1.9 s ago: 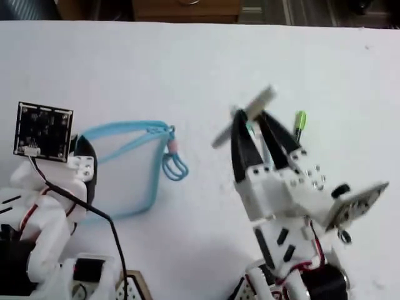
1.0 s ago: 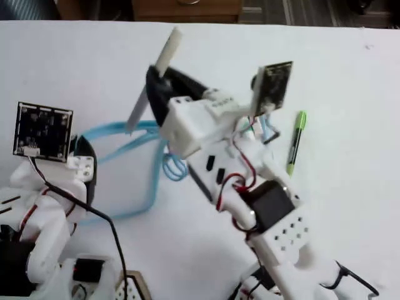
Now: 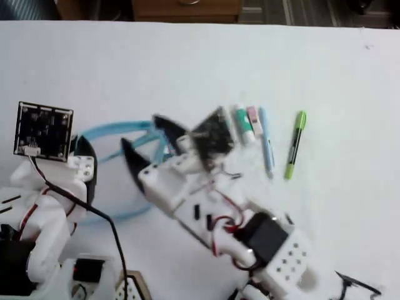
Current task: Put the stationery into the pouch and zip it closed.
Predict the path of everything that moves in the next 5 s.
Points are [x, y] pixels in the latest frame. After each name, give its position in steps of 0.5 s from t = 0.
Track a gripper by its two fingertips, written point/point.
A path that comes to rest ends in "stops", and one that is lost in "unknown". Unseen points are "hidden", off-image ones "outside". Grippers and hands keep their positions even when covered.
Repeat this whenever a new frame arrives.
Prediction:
green and white glue stick: [244, 125] hidden hidden hidden hidden hidden [197, 131] [219, 184] [197, 123] [151, 84] [134, 118]
right gripper: [123, 138]/[154, 116] [203, 98]/[232, 89] [228, 112]/[253, 106] [230, 122]/[252, 117] [223, 123]/[241, 118] [204, 121]/[223, 116] [186, 119]/[204, 114] [206, 177]/[224, 169] [185, 120]/[210, 114] [137, 80]/[164, 74] [123, 105]/[146, 98]

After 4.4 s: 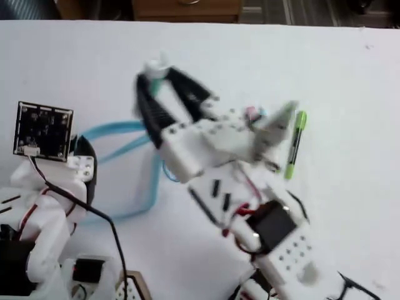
green and white glue stick: [155, 79] [137, 104] [124, 177] [119, 207] stops
pink eraser: [254, 121] [254, 121] [254, 121] hidden hidden hidden [254, 121] [253, 120] [252, 119] [248, 156] [243, 205]
light blue pen: [267, 142] [267, 142] [267, 142] [267, 142] hidden hidden [267, 142] hidden hidden hidden [257, 145]
right gripper: [141, 74]/[168, 69] [124, 101]/[146, 97] [118, 120]/[147, 104] [157, 90]/[194, 76] [217, 90]/[248, 82] [240, 112]/[264, 106] [244, 120]/[264, 115] [244, 119]/[262, 115] [244, 118]/[259, 114] [239, 150]/[254, 147] [235, 199]/[249, 194]

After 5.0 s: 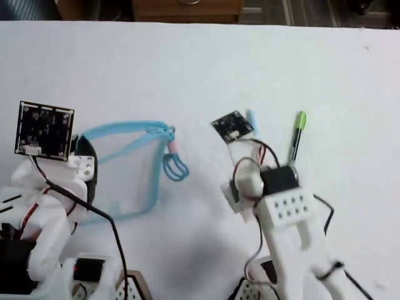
pink eraser: [243, 205] [190, 134] [153, 102] [127, 121] [127, 132] hidden hidden hidden hidden hidden hidden
right gripper: [235, 199]/[249, 194] [185, 131]/[199, 124] [151, 99]/[166, 91] [126, 114]/[140, 110] [131, 122]/[146, 117] [153, 93]/[177, 85] [246, 43]/[277, 44] [275, 84]/[299, 84] [246, 134]/[266, 130] [244, 125]/[260, 121] [243, 124]/[254, 122]

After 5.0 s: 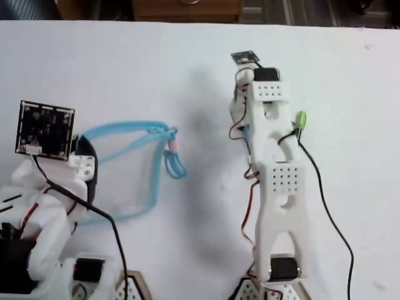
light blue pen: [251, 144] [251, 136] [252, 193] [225, 175] [202, 111] [177, 78] [141, 92] [121, 131] [132, 160] [136, 172] [136, 172]
right gripper: [243, 124]/[254, 122] [242, 107]/[252, 106] [238, 162]/[249, 159] [210, 151]/[220, 147] [198, 89]/[209, 87] [182, 60]/[195, 56] [143, 71]/[154, 68] [119, 112]/[129, 108] [147, 94]/[169, 84] [219, 70]/[239, 66] [277, 83]/[295, 85]

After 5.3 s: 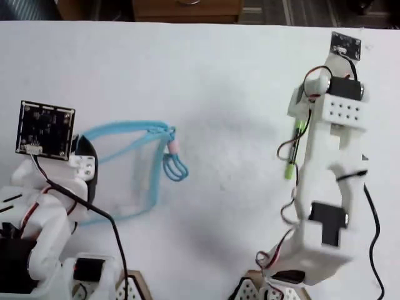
green and black marker: [296, 145] [296, 145] [289, 142] [280, 139] [271, 104] [261, 118] [269, 189] [231, 159] [214, 101] [175, 104] [135, 107]
right gripper: [296, 107]/[314, 110] [289, 122]/[308, 124] [289, 121]/[301, 123] [281, 111]/[292, 112] [270, 70]/[281, 71] [255, 75]/[267, 75] [256, 145]/[269, 143] [225, 114]/[241, 114] [230, 74]/[253, 65] [184, 68]/[203, 62] [138, 62]/[154, 59]

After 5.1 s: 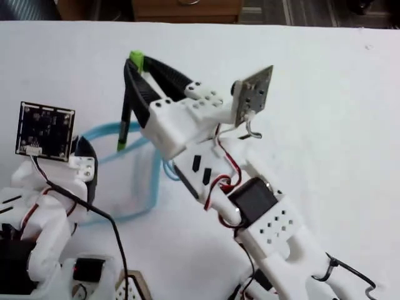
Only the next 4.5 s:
green and black marker: [127, 107] hidden [132, 170] stops
right gripper: [129, 61]/[144, 59] [111, 129]/[138, 111] [165, 160]/[194, 148] [165, 165]/[188, 153] [168, 168]/[186, 157] [177, 157]/[190, 150] [169, 139]/[183, 133] [181, 123]/[190, 117] [201, 120]/[208, 117] [218, 85]/[225, 83]

